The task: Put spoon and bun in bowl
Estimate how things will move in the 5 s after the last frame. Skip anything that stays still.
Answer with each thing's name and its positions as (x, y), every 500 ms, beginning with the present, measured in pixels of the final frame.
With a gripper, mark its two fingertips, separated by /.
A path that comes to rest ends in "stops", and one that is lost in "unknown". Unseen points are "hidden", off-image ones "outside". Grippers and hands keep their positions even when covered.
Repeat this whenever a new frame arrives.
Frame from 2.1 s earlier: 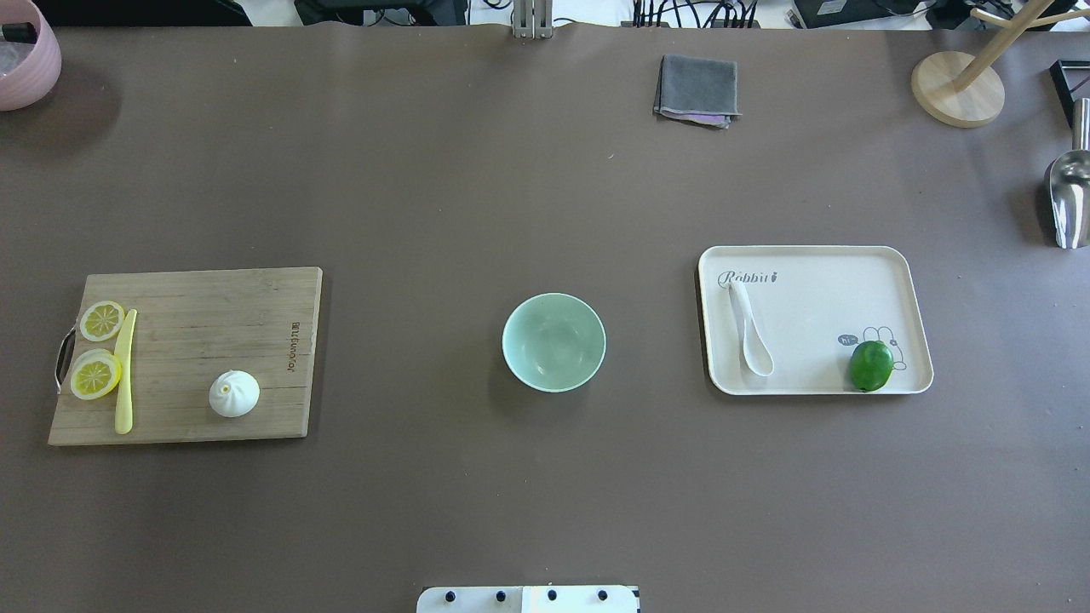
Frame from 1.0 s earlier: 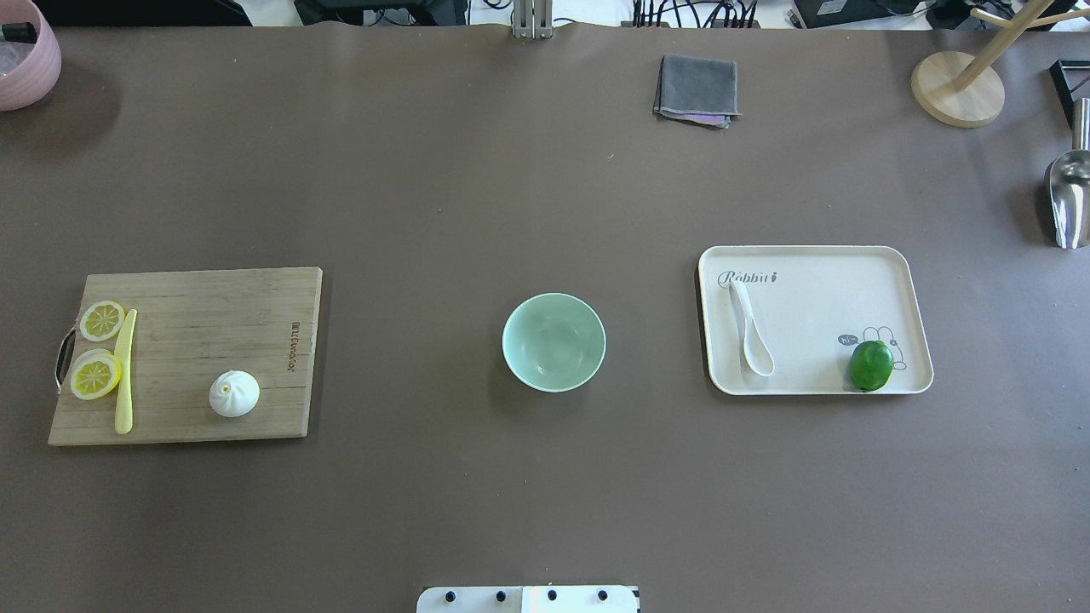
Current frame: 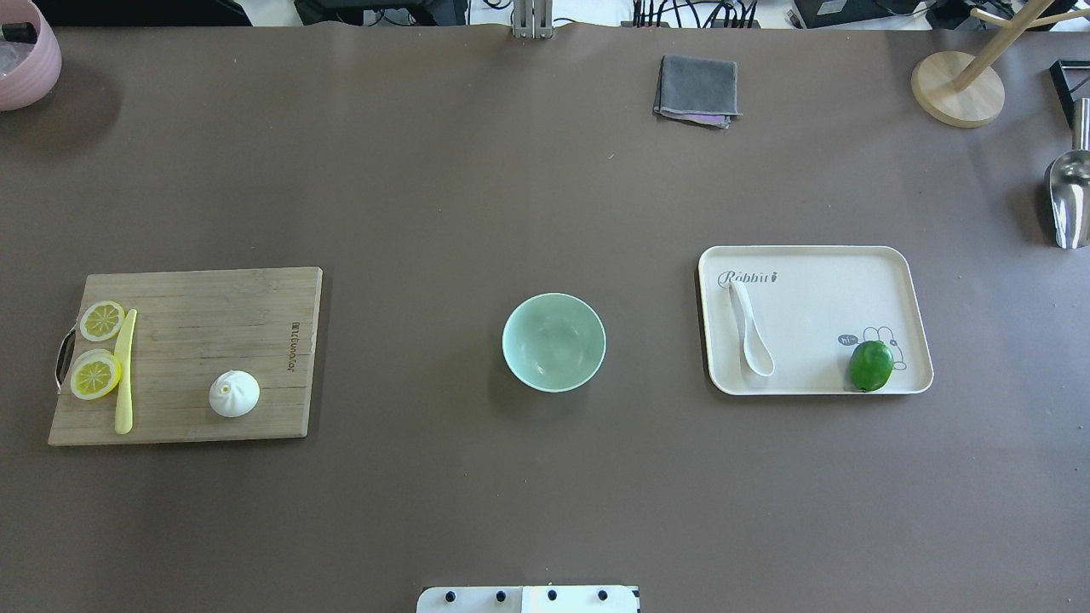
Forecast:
robot's left gripper: outside outside outside outside outside outside outside outside outside outside outside/(3, 138)
robot's right gripper: outside outside outside (994, 192)/(1055, 175) (823, 219)/(880, 206) (749, 289)/(807, 280) (731, 327)/(786, 316) (735, 317)/(779, 310) (738, 308)/(773, 303) (744, 304)/(754, 303) (737, 288)/(748, 288)

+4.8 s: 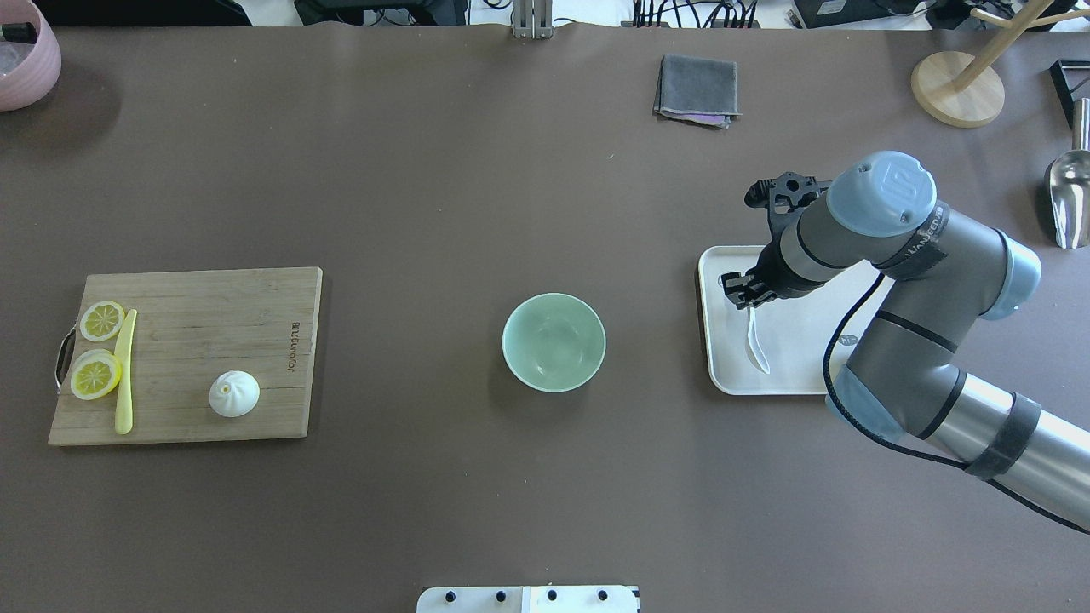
white ceramic spoon: (754, 330) (719, 308) (664, 295) (634, 305) (605, 315) (592, 325) (588, 328) (566, 333) (553, 332) stops
white steamed bun: (233, 393) (233, 393) (233, 393) (233, 393) (233, 393) (238, 395) (255, 397) (315, 335) (358, 312) (415, 311) (509, 309)
robot's left gripper: outside (34, 167)/(93, 172) (133, 262)/(194, 270) (200, 331)/(260, 338) (211, 367)/(271, 376) (217, 380)/(263, 387) (249, 384)/(266, 387) (308, 326)/(320, 327) (354, 298)/(362, 299) (402, 295)/(411, 294) (509, 300)/(517, 299)
robot's right gripper: (741, 297)/(751, 296) (715, 272)/(725, 272) (662, 257)/(673, 258) (623, 264)/(635, 265) (600, 275)/(612, 276) (591, 286)/(602, 287) (586, 289)/(598, 289) (568, 297)/(579, 298) (547, 292)/(566, 293) (549, 272)/(612, 276) (649, 248)/(715, 251)

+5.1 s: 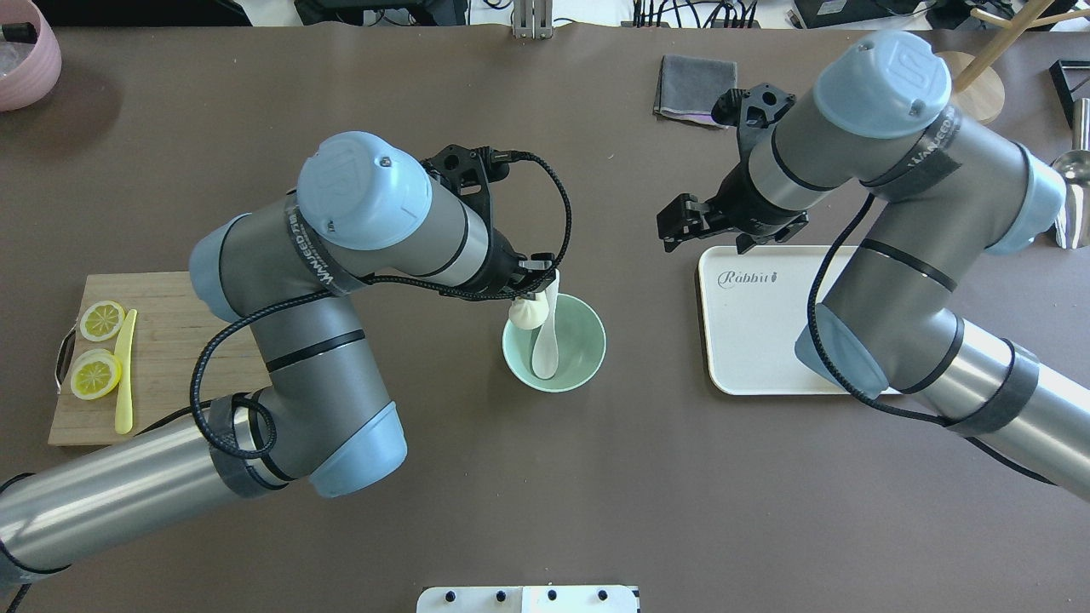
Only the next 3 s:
white steamed bun: (528, 306) (541, 291) (558, 304) (569, 343) (572, 354) stops
robot's left gripper: (519, 295)/(527, 294) (534, 279)/(543, 278) (552, 284)/(564, 282) (516, 274)/(579, 266) (358, 222)/(426, 235) (112, 162)/(187, 177) outside
robot's right gripper: (667, 245)/(733, 247) (725, 243)/(790, 238) (738, 238)/(803, 231) (764, 227)/(830, 222) (828, 201)/(894, 197) (961, 193)/(1028, 181) outside

